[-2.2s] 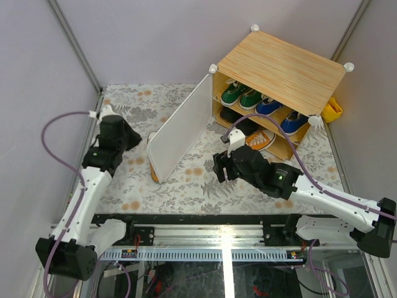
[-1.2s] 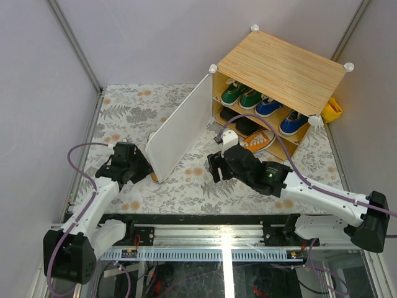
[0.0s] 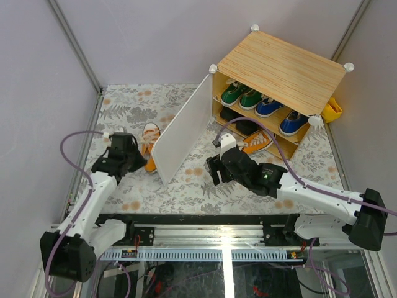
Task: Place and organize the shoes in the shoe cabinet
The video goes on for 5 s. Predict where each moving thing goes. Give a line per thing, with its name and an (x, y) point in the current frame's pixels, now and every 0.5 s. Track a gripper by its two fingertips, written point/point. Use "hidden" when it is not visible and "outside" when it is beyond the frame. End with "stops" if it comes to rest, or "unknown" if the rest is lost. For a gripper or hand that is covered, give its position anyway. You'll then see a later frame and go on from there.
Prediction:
orange sneaker: (151, 148) (126, 169) (101, 209) (103, 210) (104, 210) (104, 210) (104, 210) (104, 210) (104, 207) (101, 193) (91, 162)
white cabinet door: (184, 129) (182, 128) (180, 127) (178, 126) (176, 125) (175, 124) (174, 123) stops
robot's left gripper: (146, 160)/(146, 160) (114, 108)/(114, 108) (108, 103)/(112, 101) (118, 139)/(138, 127) (98, 167)/(111, 147) (103, 195)/(104, 172) (107, 206)/(101, 184) (99, 210)/(94, 190) (99, 204)/(98, 201) (97, 199)/(97, 199) (88, 160)/(88, 160)
robot's right gripper: (210, 172)/(225, 164) (189, 168)/(203, 159) (174, 159)/(189, 150) (183, 167)/(199, 157) (187, 172)/(202, 162) (192, 179)/(207, 169) (195, 182)/(210, 172) (197, 182)/(211, 172) (195, 178)/(211, 168) (197, 177)/(212, 166) (193, 175)/(208, 165)

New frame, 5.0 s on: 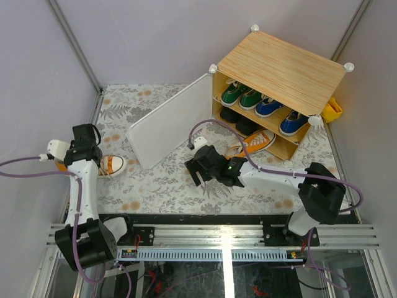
orange sneaker: (91, 164) (91, 132) (83, 101) (117, 99) (187, 118) (212, 163) (223, 178) stops
white cabinet door: (172, 121) (171, 120) (164, 98) (167, 88) stops
robot's left gripper: (88, 162)/(88, 162) (79, 124)/(79, 124) (61, 89)/(61, 89) (106, 89)/(106, 89) (183, 114)/(183, 114) (208, 162)/(208, 162) (218, 176)/(231, 163) (204, 173)/(226, 169) (178, 156)/(197, 159) (193, 150)/(209, 156) (192, 148)/(207, 154)
robot's right gripper: (194, 176)/(209, 165) (163, 154)/(178, 145) (170, 148)/(184, 141) (200, 150)/(217, 140) (230, 151)/(252, 144) (255, 155)/(278, 152) (260, 160)/(284, 157) (256, 163)/(280, 160) (250, 163)/(274, 160) stops

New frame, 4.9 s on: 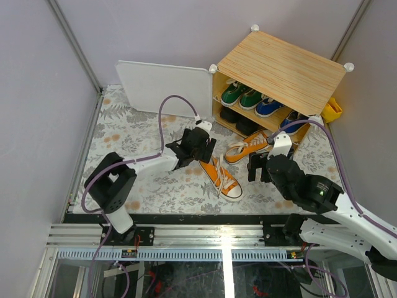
orange sneaker: (221, 178) (220, 178) (215, 183) (217, 184) (223, 175) (220, 174) (217, 173) stops
robot's left gripper: (192, 148)/(207, 154) (204, 152)/(208, 154) (193, 167)/(193, 167) (182, 178)/(182, 178) (194, 177)/(205, 168) (185, 171)/(204, 162) (166, 159)/(188, 154) (159, 161)/(182, 157) (158, 162)/(181, 158) (158, 162)/(181, 159) (158, 165)/(181, 162)
robot's right gripper: (247, 164)/(271, 160) (247, 164)/(270, 160) (245, 166)/(268, 161) (239, 182)/(258, 176) (240, 182)/(259, 177) (241, 183)/(261, 180) (234, 188)/(246, 188) (236, 176)/(249, 177) (240, 165)/(255, 164) (223, 155)/(237, 152) (212, 151)/(225, 146)

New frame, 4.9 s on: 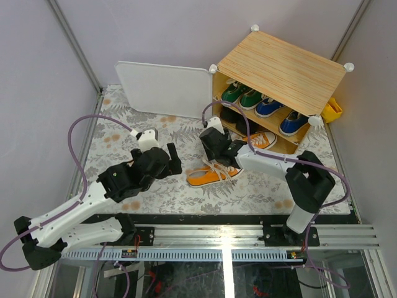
orange sneaker: (250, 144) (251, 143) (251, 142) (255, 139) (262, 133) (267, 132) (270, 131) stops
robot's left gripper: (158, 164)/(181, 161) (158, 166)/(181, 163) (158, 166)/(181, 164) (158, 166)/(181, 164) (158, 166)/(181, 164) (159, 166)/(182, 164) (161, 167)/(184, 166) (162, 167)/(185, 166) (165, 168)/(187, 167) (194, 161)/(214, 163) (231, 158)/(247, 167)
robot's right gripper: (213, 151)/(226, 146) (215, 152)/(228, 147) (223, 148)/(227, 146) (230, 148)/(230, 148) (235, 143)/(236, 143) (248, 143)/(248, 143) (254, 139)/(254, 139) (251, 142)/(258, 136) (242, 137)/(258, 126) (242, 145)/(260, 135) (267, 140)/(288, 134)

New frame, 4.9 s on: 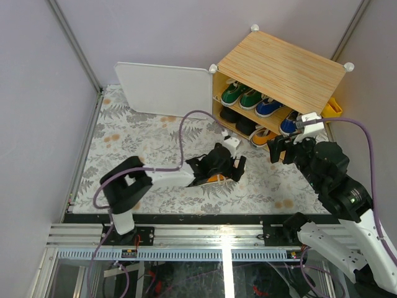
orange sneaker: (216, 173) (222, 163) (224, 159) stops
robot's left gripper: (227, 161)/(243, 169) (245, 143)/(259, 153) (228, 151)/(245, 160) (235, 149)/(251, 163) (247, 136)/(262, 148) (252, 133)/(266, 143) (253, 132)/(265, 139) (259, 136)/(260, 136) (256, 132)/(256, 132) (260, 128)/(260, 128) (256, 128)/(257, 128)

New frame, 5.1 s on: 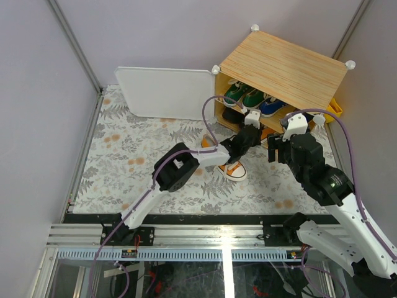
orange sneaker: (225, 158) (225, 158) (225, 158) (225, 158) (225, 158) (225, 158) (222, 161) (217, 173) (211, 174) (210, 177) (215, 181)
robot's left gripper: (253, 127)/(256, 128) (238, 127)/(256, 129) (226, 131)/(245, 134) (195, 134)/(214, 135) (197, 136)/(211, 137) (200, 138)/(207, 138) (202, 142)/(202, 142) (197, 153)/(197, 153) (191, 154)/(191, 154) (187, 184)/(187, 184) (195, 184)/(198, 184)
robot's right gripper: (269, 143)/(290, 139) (270, 146)/(291, 142) (267, 150)/(287, 146) (248, 173)/(263, 170) (244, 174)/(259, 173) (244, 174)/(259, 172) (244, 185)/(257, 184) (232, 191)/(237, 190) (227, 193)/(231, 192) (234, 170)/(237, 169) (234, 157)/(239, 157)

